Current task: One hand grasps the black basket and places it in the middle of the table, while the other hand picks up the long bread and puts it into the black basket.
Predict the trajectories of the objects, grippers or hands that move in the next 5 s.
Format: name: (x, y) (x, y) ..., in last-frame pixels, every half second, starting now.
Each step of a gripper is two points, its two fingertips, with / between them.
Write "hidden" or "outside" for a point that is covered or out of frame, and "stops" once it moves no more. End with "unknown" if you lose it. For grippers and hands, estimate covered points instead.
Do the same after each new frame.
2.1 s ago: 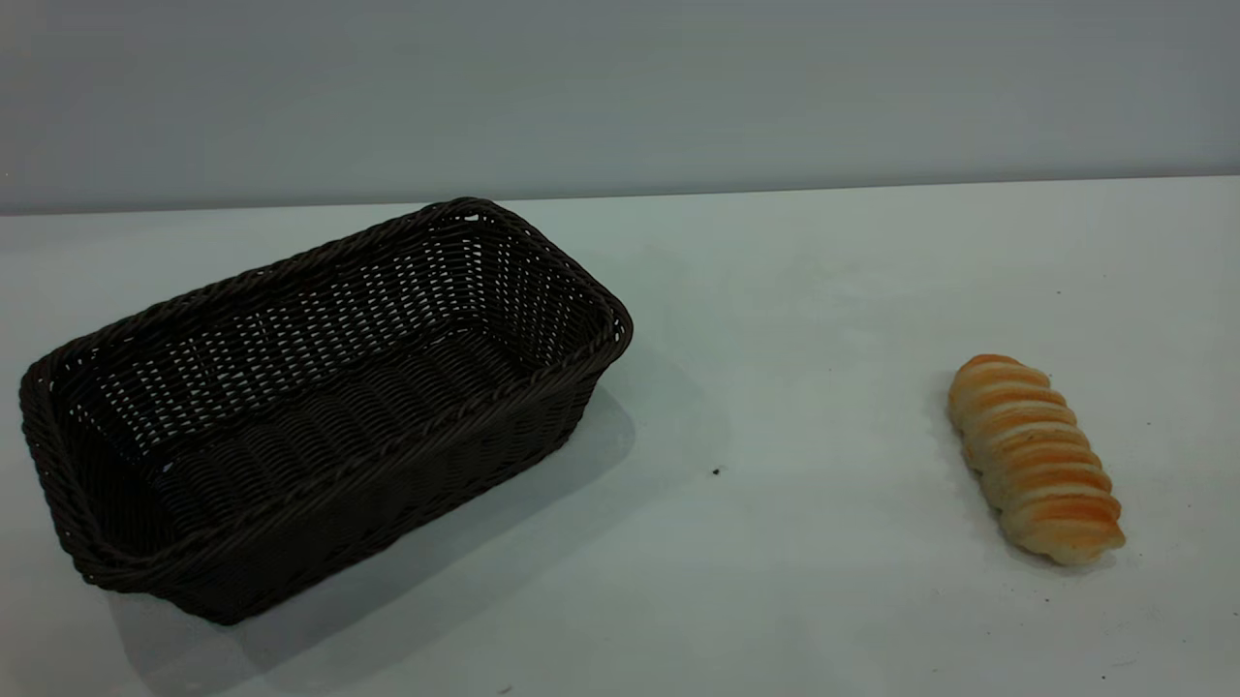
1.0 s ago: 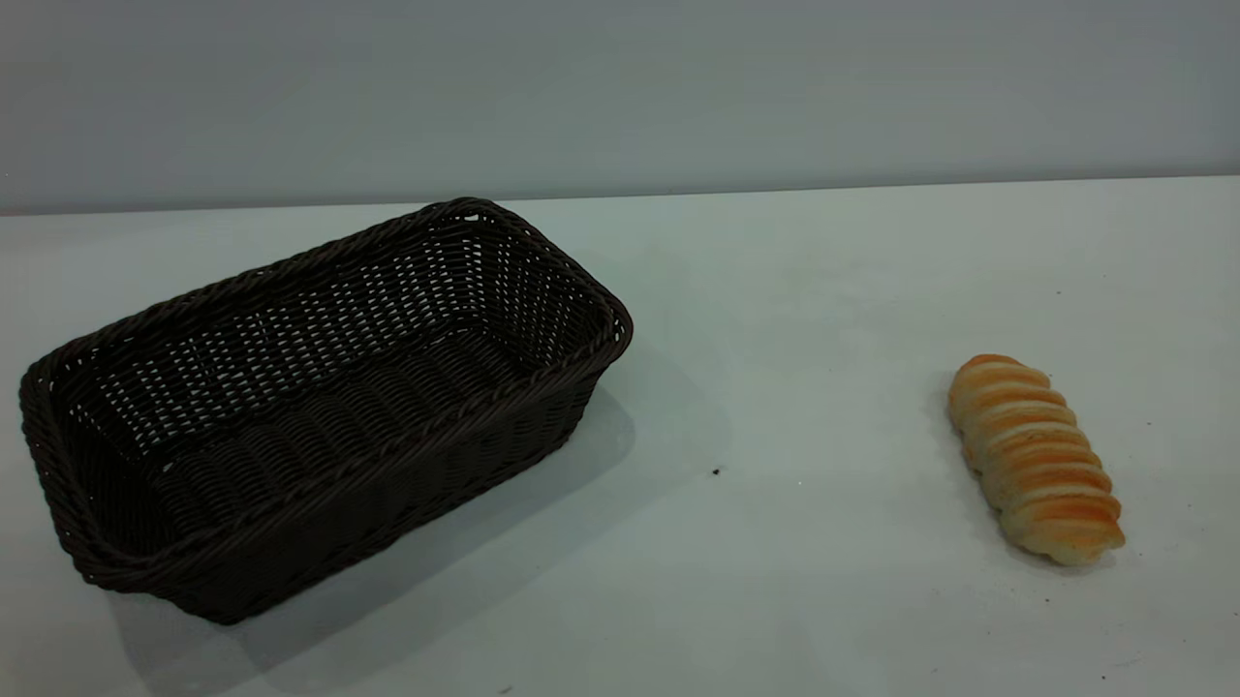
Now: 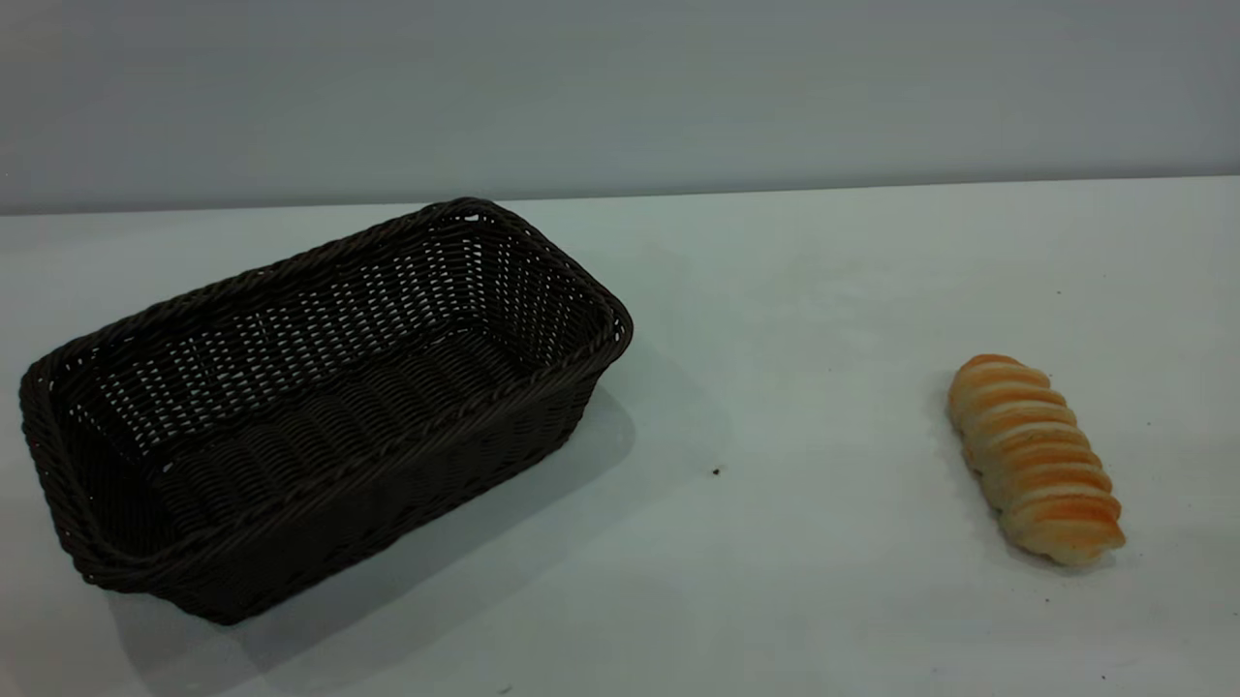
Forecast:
black wicker basket: (325, 407) (325, 407) (325, 407) (326, 406) (328, 404) (335, 401) (351, 396) (367, 390) (460, 392) (540, 400) (561, 415)
robot's left gripper: outside outside outside outside/(76, 451) (34, 490)/(142, 470) (40, 456)/(148, 440) outside/(112, 471) (66, 504)/(169, 488) (172, 465)/(209, 457) (337, 432)/(359, 431) (346, 449)/(373, 447)

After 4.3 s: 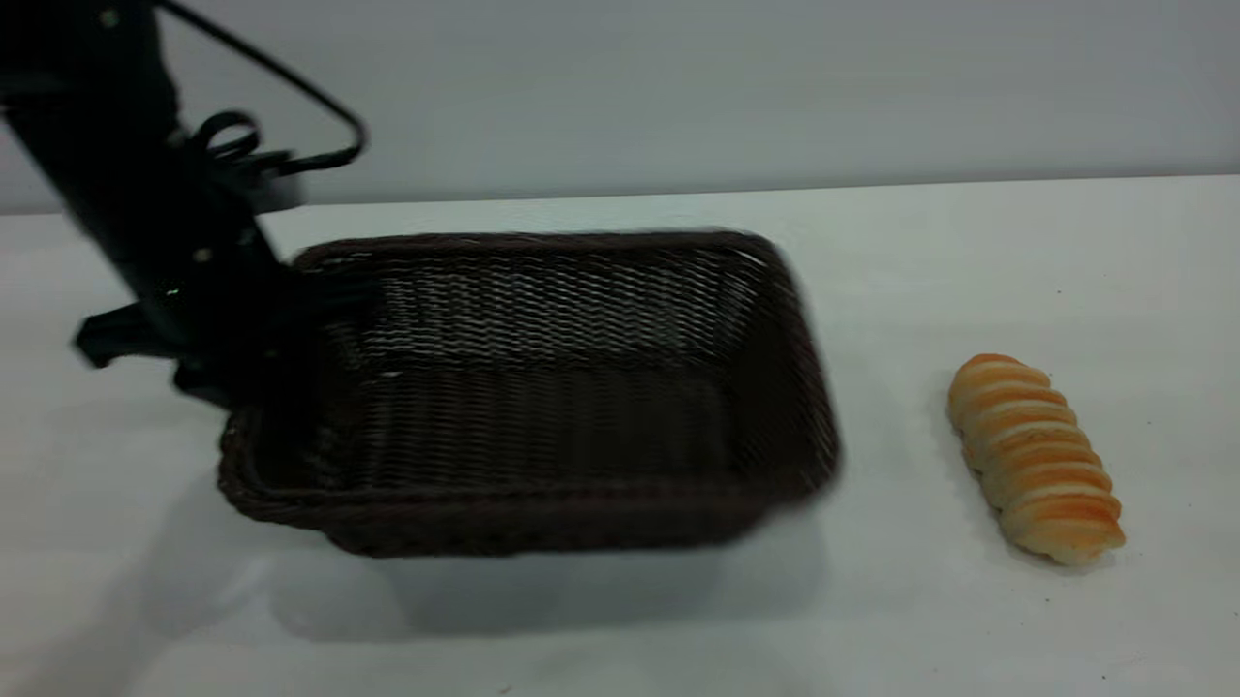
black wicker basket: (533, 395) (554, 410) (575, 424) (583, 430) stops
long ridged bread: (1035, 459) (1035, 459) (1035, 459) (1035, 459) (1035, 459) (1048, 463) (1017, 321) (842, 297) (716, 388) (670, 435) (668, 441)
robot's left gripper: (289, 429)/(312, 426) (346, 449)/(368, 447) (305, 461)/(395, 455) (224, 276)/(313, 282) (119, 66)/(225, 64) (37, 14)/(153, 11) outside outside outside outside outside
robot's right gripper: outside outside (1180, 311)/outside (1103, 382)/(1196, 375) (1012, 414)/(1090, 405) (1026, 453)/(1052, 450) (1063, 300)/(1070, 299) (799, 276)/(806, 273) (704, 355)/(745, 333) (841, 168)/(898, 152) (1145, 9)/(1173, 2)

